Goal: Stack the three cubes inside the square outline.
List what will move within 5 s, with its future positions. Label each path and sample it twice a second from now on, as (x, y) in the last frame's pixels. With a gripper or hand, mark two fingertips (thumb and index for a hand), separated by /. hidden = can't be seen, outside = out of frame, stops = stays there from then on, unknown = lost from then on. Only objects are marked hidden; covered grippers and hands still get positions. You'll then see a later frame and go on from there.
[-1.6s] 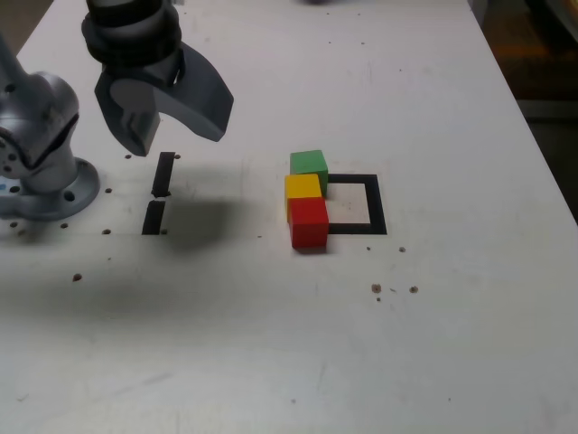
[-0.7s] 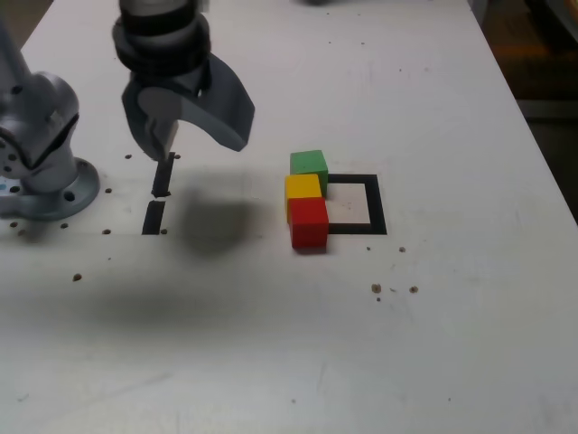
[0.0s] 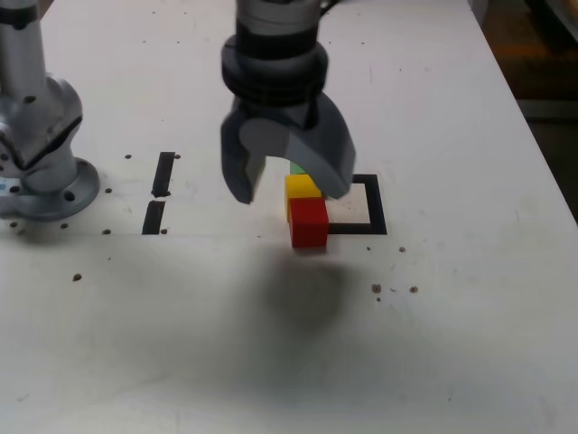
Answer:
red cube: (309, 222) (309, 222) (309, 222) (310, 224) (311, 226) (310, 196) (299, 147) (305, 148) (326, 181) (340, 179) (346, 192)
yellow cube: (303, 198) (303, 198) (303, 198) hidden hidden hidden (301, 129) stops
green cube: (309, 173) hidden hidden hidden hidden hidden hidden hidden (308, 112) stops
gripper: (340, 208)/(259, 190) (344, 251)/(267, 229) (351, 262)/(278, 242) (331, 256)/(277, 241) (315, 259)/(298, 254) (301, 233)/(287, 229) (293, 158)/(280, 155) (313, 177)/(298, 174) (330, 216)/(307, 211) (355, 208)/(324, 201) (376, 221)/(324, 210)

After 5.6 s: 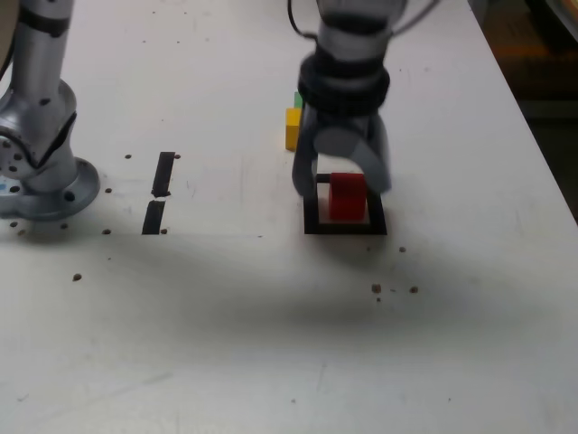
yellow cube: (301, 129) (301, 129) (301, 129) (301, 129) (301, 129) (296, 130) (275, 130) (265, 130) stops
gripper: (379, 197)/(316, 187) (341, 134)/(269, 124) (339, 127)/(264, 111) (339, 141)/(272, 122) (332, 148)/(271, 131) (291, 157)/(268, 150) (266, 140)/(254, 136) (248, 123)/(233, 120) (279, 145)/(212, 127) (286, 139)/(216, 120) (296, 153)/(230, 132)

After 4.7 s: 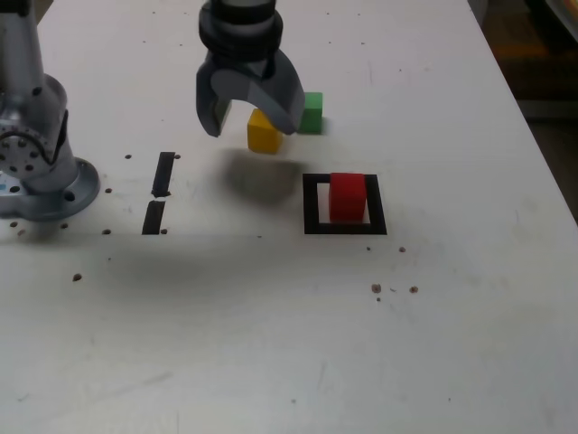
yellow cube: (265, 130) (265, 130) (258, 130) (251, 123) (261, 113) (295, 149) (328, 166) (339, 164) (347, 163) stops
gripper: (292, 146)/(223, 125) (297, 155)/(233, 134) (280, 156)/(236, 142) (253, 144)/(242, 141) (256, 127)/(244, 123) (300, 165)/(286, 162) (330, 187)/(315, 183) (340, 181)/(325, 177) (351, 180)/(334, 177) (358, 186)/(329, 180) (365, 186)/(332, 180)

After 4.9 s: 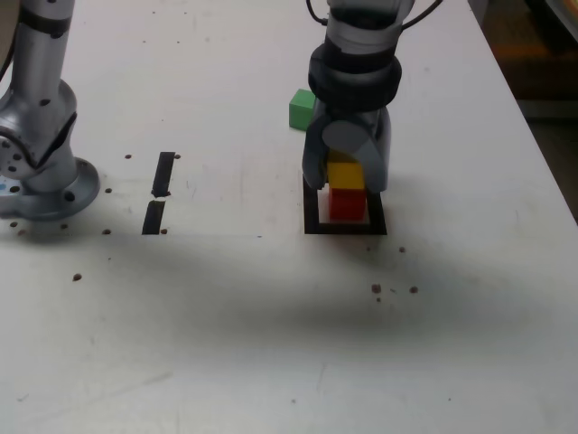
green cube: (307, 111) hidden hidden hidden hidden (307, 111) (307, 111) (307, 111) (307, 112) (301, 103) (295, 88)
gripper: (365, 186)/(332, 180) (374, 190)/(330, 181) (389, 196)/(325, 182) (382, 155)/(310, 141) (355, 111)/(275, 97) (343, 94)/(273, 71) (356, 109)/(293, 80) (350, 121)/(291, 94) (332, 143)/(292, 125) (300, 129)/(292, 126) (278, 92)/(270, 89)

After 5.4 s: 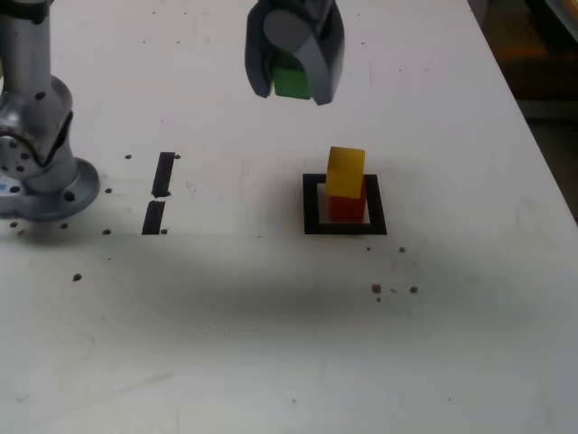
green cube: (293, 76) (320, 104) (347, 122) (344, 137) (342, 138) (344, 144) stops
gripper: (290, 94)/(281, 91) (317, 123)/(305, 120) (346, 143)/(332, 140) (353, 159)/(328, 154) (366, 165)/(326, 156) (379, 168)/(325, 155) (393, 167)/(323, 150) (364, 106)/(281, 81) (320, 99)/(240, 72) (262, 110)/(182, 83) (242, 138)/(162, 113)

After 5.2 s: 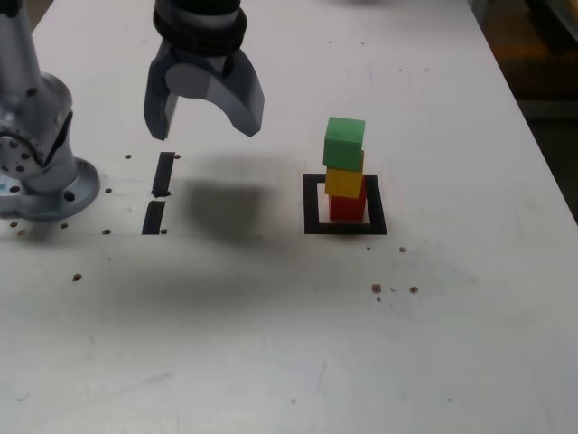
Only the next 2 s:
red cube: (347, 196) (347, 196) (359, 208) (372, 220) (378, 223)
yellow cube: (345, 172) (346, 176) (362, 189) (376, 183) (379, 162)
green cube: (344, 144) (346, 147) (361, 159) (371, 150) (368, 125)
human hand: outside (381, 170)/(371, 172) (387, 197)/(389, 178) (395, 189)/(398, 158) (400, 147)/(391, 121)
gripper: (247, 149)/(168, 126) (257, 152)/(178, 130) (259, 155)/(180, 133) (256, 160)/(176, 137) (258, 163)/(178, 141)

